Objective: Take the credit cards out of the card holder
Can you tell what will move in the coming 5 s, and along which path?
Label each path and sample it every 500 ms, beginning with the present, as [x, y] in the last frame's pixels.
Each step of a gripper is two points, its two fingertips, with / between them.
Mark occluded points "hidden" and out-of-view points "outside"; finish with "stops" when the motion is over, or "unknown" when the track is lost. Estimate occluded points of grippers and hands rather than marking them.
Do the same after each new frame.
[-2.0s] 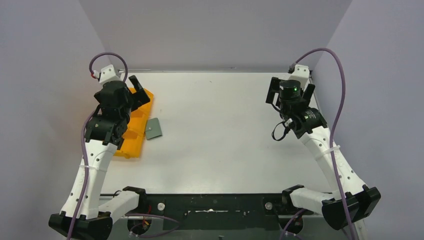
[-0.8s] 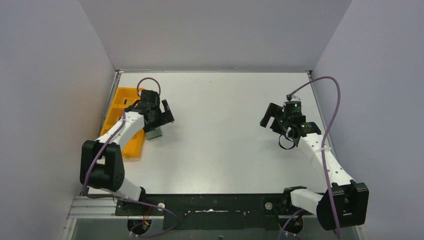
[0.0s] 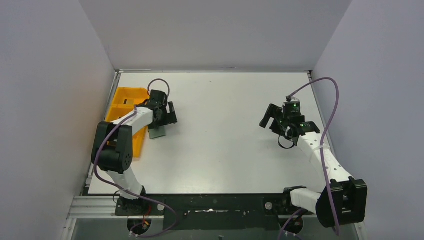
green card holder: [156, 129] [197, 144] [207, 150] [207, 150] [210, 157] [212, 164] stops
orange three-compartment bin: [125, 122] [125, 122] [125, 122] [125, 122] [125, 122] [125, 122] [125, 122] [126, 122] [132, 122] [150, 123] [176, 126]
robot's left gripper: [159, 127]/[175, 123] [202, 139]/[216, 140] [200, 133]/[216, 132] [201, 137]/[214, 135] [212, 152]/[223, 153] [168, 116]/[183, 110] [133, 116]/[146, 105] [138, 120]/[151, 110] [146, 118]/[157, 110] [165, 119]/[178, 115] [192, 126]/[205, 126]
robot's right gripper: [261, 124]/[277, 131] [261, 126]/[277, 134] [254, 126]/[269, 134] [247, 127]/[262, 135] [248, 130]/[263, 139] [250, 132]/[265, 140] [251, 133]/[267, 141] stops

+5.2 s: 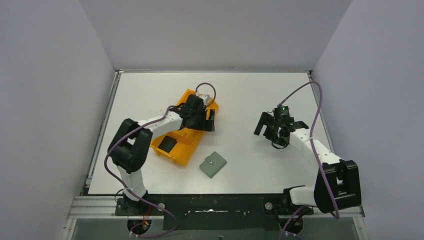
orange three-compartment bin: [185, 127] [200, 131] [200, 131] [200, 131] [200, 131] [202, 131] [207, 130] [212, 129] [215, 128] stops
robot's left gripper: [202, 127]/[214, 129] [216, 130]/[229, 134] [189, 113]/[206, 112] [156, 135]/[172, 126] [166, 157]/[180, 148] [176, 153]/[188, 144] [176, 147]/[189, 140] [177, 139]/[190, 133] [181, 127]/[194, 123] [180, 126]/[195, 122] [173, 121]/[188, 116]
robot's right gripper: [255, 133]/[271, 141] [258, 129]/[274, 136] [247, 112]/[262, 117] [226, 97]/[240, 99] [218, 102]/[231, 102] [219, 109]/[231, 110] [225, 111]/[238, 112] [232, 118]/[245, 121] [238, 124]/[251, 130] [243, 124]/[257, 130] [254, 120]/[268, 127]

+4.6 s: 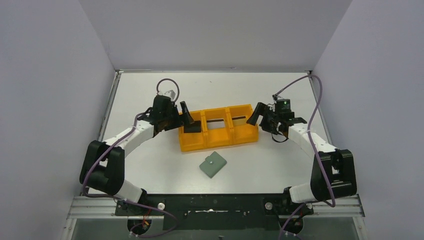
green card holder: [213, 164] [213, 164] [213, 164] [213, 164] [213, 164] [213, 164] [213, 164] [212, 165] [195, 174] [195, 174] [200, 175]
robot's left gripper: [179, 125]/[193, 121] [171, 119]/[186, 114] [163, 127]/[179, 120] [161, 132]/[176, 125] [157, 134]/[172, 125] [162, 135]/[175, 128] [164, 144]/[177, 136] [166, 148]/[178, 140] [168, 153]/[179, 144] [160, 153]/[171, 142] [157, 154]/[168, 141]
robot's right gripper: [247, 122]/[262, 128] [253, 120]/[268, 126] [239, 130]/[254, 135] [253, 121]/[269, 127] [241, 126]/[255, 131] [241, 127]/[257, 132] [228, 139]/[243, 140] [210, 160]/[225, 158] [194, 183]/[207, 178] [190, 164]/[204, 158] [193, 169]/[203, 164]

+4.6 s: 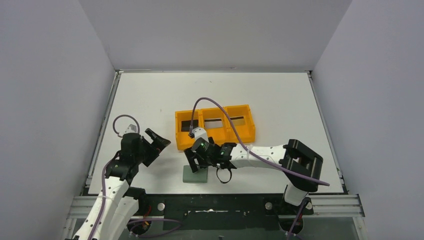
green card holder: [195, 174] [201, 175] [207, 176] [213, 177] [210, 175] [207, 174] [206, 175] [205, 174] stops
robot's left gripper: [159, 154]/[169, 142] [158, 154]/[169, 142] [180, 162]/[193, 156] [193, 177]/[203, 174] [197, 172]/[202, 170] [187, 170]/[200, 165] [188, 173]/[195, 169] [190, 173]/[196, 171] [196, 174]/[199, 173] stops
robot's right gripper: [191, 166]/[205, 158] [197, 170]/[206, 166] [215, 172]/[224, 173] [213, 178]/[220, 177] [206, 174]/[219, 175] [210, 167]/[228, 169] [203, 172]/[215, 171] [204, 174]/[212, 173] [206, 172]/[211, 173] [204, 169]/[214, 169] [203, 171]/[211, 170]

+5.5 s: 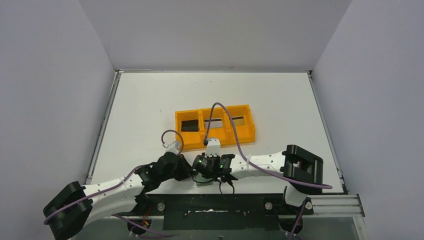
robot's left gripper: [197, 172]/[197, 172] [196, 172]/[196, 172] [194, 173]/[194, 173] [194, 173]/[194, 173] [194, 173]/[194, 173] [193, 174]/[193, 173] [186, 173]/[195, 171] [180, 167]/[190, 164] [180, 167]/[190, 163] [183, 164]/[193, 161] [183, 161]/[194, 157]
robot's right gripper: [205, 170]/[206, 170] [207, 169]/[208, 169] [217, 168]/[220, 168] [211, 168]/[214, 168] [212, 172]/[214, 172] [211, 170]/[211, 170] [214, 164]/[214, 164] [210, 163]/[211, 163] [206, 163]/[207, 163] [204, 163]/[205, 163] [209, 159]/[209, 160]

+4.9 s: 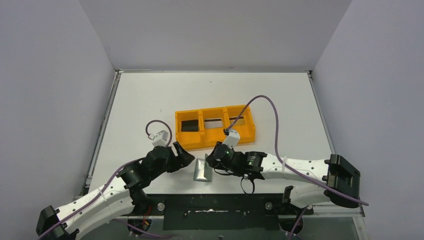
green card holder: [203, 169] [208, 169] [213, 169] stops
robot's left gripper: [183, 161]/[193, 157] [190, 163]/[200, 159] [198, 162]/[207, 159] [203, 162]/[210, 160] [211, 168]/[215, 167] [221, 165]/[225, 164] [223, 172]/[225, 172] [221, 171]/[223, 171] [207, 163]/[213, 162] [197, 170]/[203, 169] [196, 172]/[202, 171]
robot's right gripper: [207, 159]/[208, 159] [218, 166]/[219, 166] [231, 163]/[232, 163] [231, 167]/[231, 167] [231, 168]/[232, 168] [232, 165]/[235, 166] [231, 156]/[232, 157] [222, 161]/[222, 162] [220, 169]/[220, 170] [214, 169]/[218, 170] [209, 170]/[213, 171]

